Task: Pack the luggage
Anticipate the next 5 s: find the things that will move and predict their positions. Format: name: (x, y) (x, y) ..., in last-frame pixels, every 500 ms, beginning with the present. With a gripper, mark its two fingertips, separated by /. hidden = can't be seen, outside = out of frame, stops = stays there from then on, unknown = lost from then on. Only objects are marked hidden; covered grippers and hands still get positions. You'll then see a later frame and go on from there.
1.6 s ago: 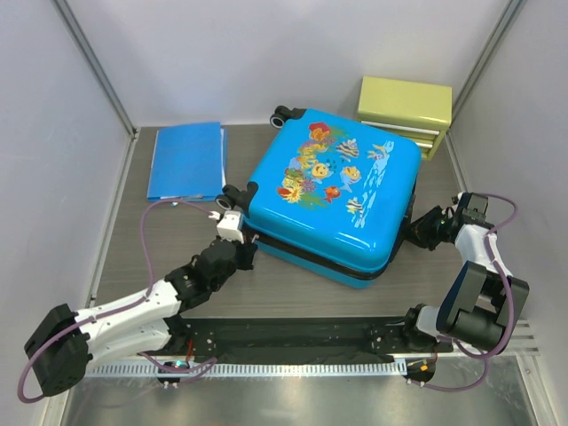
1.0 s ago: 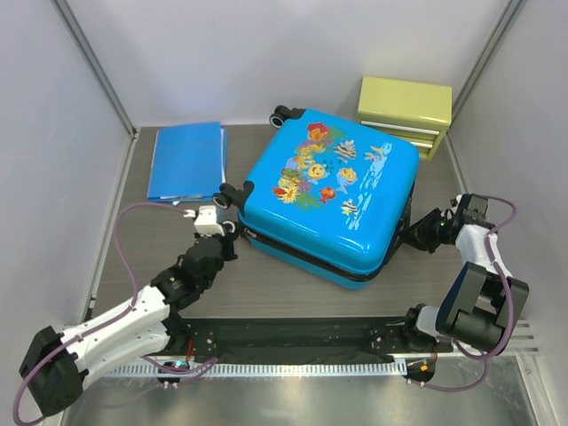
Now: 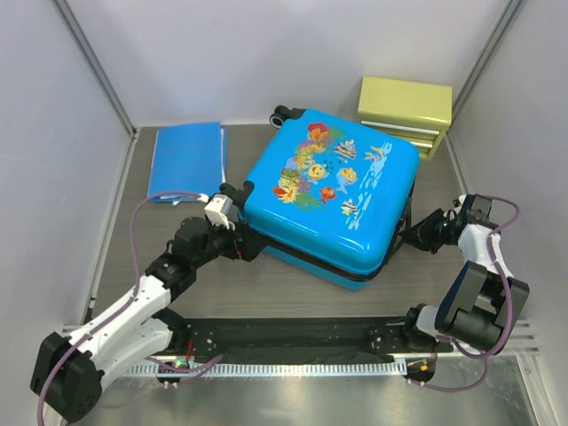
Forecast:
blue fish-print suitcase: (327, 198) (328, 198) (328, 198) (328, 199) (328, 200) (328, 200) (328, 199) (327, 198) (328, 195) (332, 192) (336, 192)
robot's left gripper: (243, 235)/(266, 241) (249, 238)/(265, 242) (254, 240)/(262, 242) (250, 238)/(250, 238) (238, 234)/(238, 234) (232, 226)/(233, 226) (232, 216)/(232, 216) (231, 221)/(232, 221) (232, 215)/(233, 215) (208, 213)/(221, 208) (187, 189)/(207, 174)
robot's right gripper: (403, 236)/(405, 240) (403, 237)/(405, 241) (403, 237)/(405, 241) (403, 238)/(405, 242) (402, 241)/(405, 245) (401, 243)/(403, 247) (400, 245)/(402, 249) (403, 241)/(405, 245) (404, 239)/(406, 243) (405, 239)/(408, 242) (418, 221)/(431, 239)

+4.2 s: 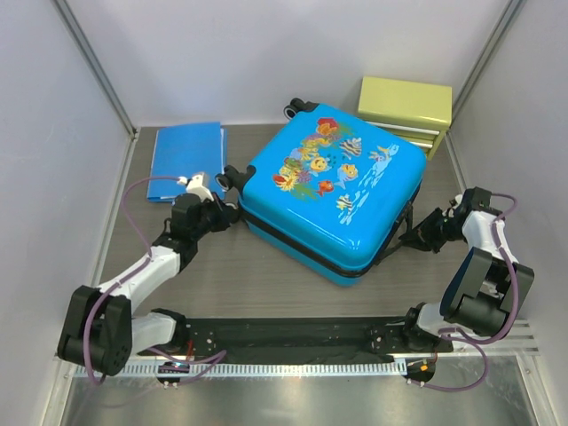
blue fish-print suitcase: (330, 193) (335, 192) (336, 192) (335, 192) (335, 194) (336, 199) (340, 203) (346, 204) stops
robot's left gripper: (233, 211)/(234, 211) (187, 221)/(209, 208) (198, 146)/(219, 132) (232, 169)/(257, 161) (228, 189)/(252, 183) (236, 208)/(261, 207) (249, 239)/(275, 236) (254, 241)/(283, 240) (235, 230)/(264, 226) (216, 253)/(246, 246) (212, 257)/(242, 249)
robot's right gripper: (403, 240)/(406, 243) (414, 225)/(425, 240) (424, 222)/(438, 243) (418, 220)/(432, 239) (407, 208)/(425, 223) (407, 189)/(424, 202) (405, 175)/(423, 189) (425, 175)/(449, 192) (399, 161)/(425, 178) (279, 235)/(309, 232) (253, 273)/(282, 256)

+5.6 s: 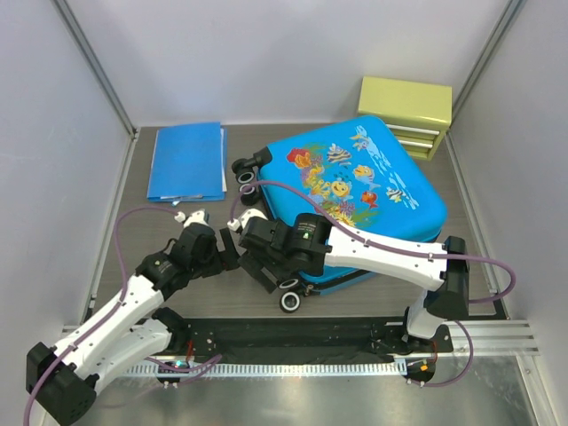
blue fish-print suitcase: (347, 205) (347, 205) (347, 205) (354, 201) (357, 200) stops
robot's left gripper: (211, 266)/(240, 258) (216, 270)/(243, 263) (231, 274)/(255, 271) (255, 288)/(277, 292) (271, 292)/(294, 295) (275, 297)/(299, 301) (279, 306)/(304, 310) (271, 308)/(297, 310) (275, 310)/(303, 314) (273, 298)/(302, 299) (271, 291)/(300, 290)
robot's right gripper: (268, 282)/(290, 256) (277, 273)/(289, 259) (277, 267)/(290, 255) (281, 253)/(295, 243) (285, 250)/(301, 242) (303, 235)/(303, 235) (298, 236)/(302, 235) (284, 236)/(305, 231) (278, 236)/(304, 229) (278, 242)/(303, 235) (276, 246)/(301, 239)

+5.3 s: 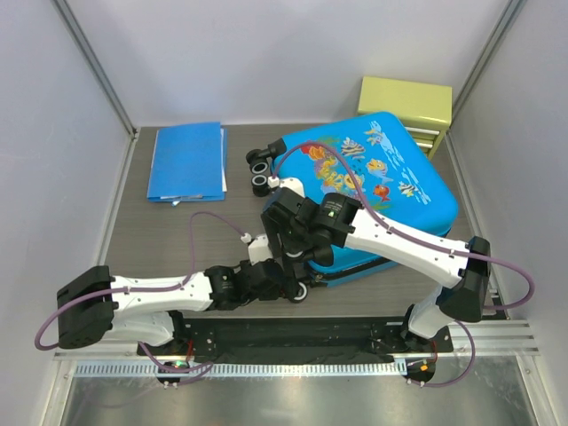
robot's left gripper: (270, 286)/(299, 284) (271, 285)/(300, 283) (271, 286)/(300, 284) (270, 287)/(299, 285) (262, 287)/(291, 287) (282, 302)/(310, 314) (287, 296)/(317, 309) (269, 298)/(296, 308) (271, 288)/(301, 296) (272, 273)/(301, 280) (276, 270)/(305, 276)
robot's right gripper: (276, 249)/(301, 241) (277, 250)/(304, 242) (280, 250)/(307, 242) (282, 250)/(303, 244) (283, 245)/(304, 241) (300, 234)/(300, 234) (304, 240)/(306, 240) (285, 244)/(304, 240) (280, 245)/(303, 239) (274, 244)/(298, 236) (273, 245)/(297, 236)

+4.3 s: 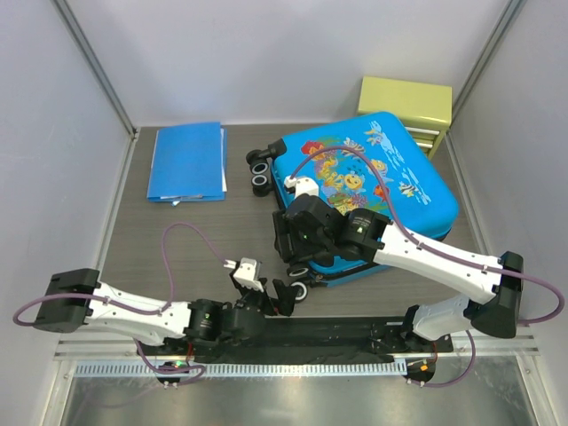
robot's left gripper: (268, 277)/(297, 284) (276, 275)/(305, 283) (272, 263)/(301, 268) (269, 262)/(299, 267) (266, 260)/(296, 265) (270, 258)/(300, 262) (280, 288)/(309, 300) (298, 286)/(328, 297) (293, 268)/(323, 275) (287, 264)/(318, 272) (277, 261)/(309, 268)
robot's right gripper: (278, 244)/(301, 237) (273, 244)/(297, 236) (274, 246)/(299, 237) (276, 248)/(298, 239) (291, 248)/(297, 246) (304, 250)/(317, 245) (297, 254)/(320, 245) (296, 254)/(320, 245) (296, 255)/(321, 246) (293, 257)/(320, 245) (290, 256)/(317, 244)

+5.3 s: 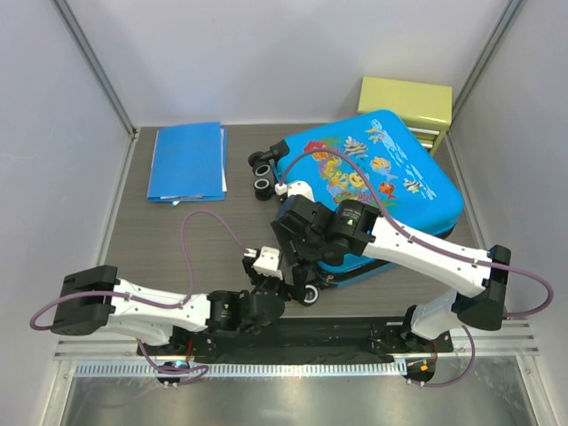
robot's left gripper: (273, 259)/(306, 267) (274, 257)/(307, 267) (273, 258)/(306, 267) (270, 250)/(304, 257) (272, 250)/(306, 258) (275, 251)/(308, 259) (286, 277)/(316, 294) (310, 281)/(341, 298) (312, 270)/(345, 282) (315, 268)/(346, 280) (330, 274)/(342, 279)
robot's right gripper: (289, 253)/(314, 241) (290, 246)/(292, 245) (291, 247)/(311, 239) (288, 255)/(312, 243) (291, 255)/(316, 244) (301, 253)/(321, 245) stops

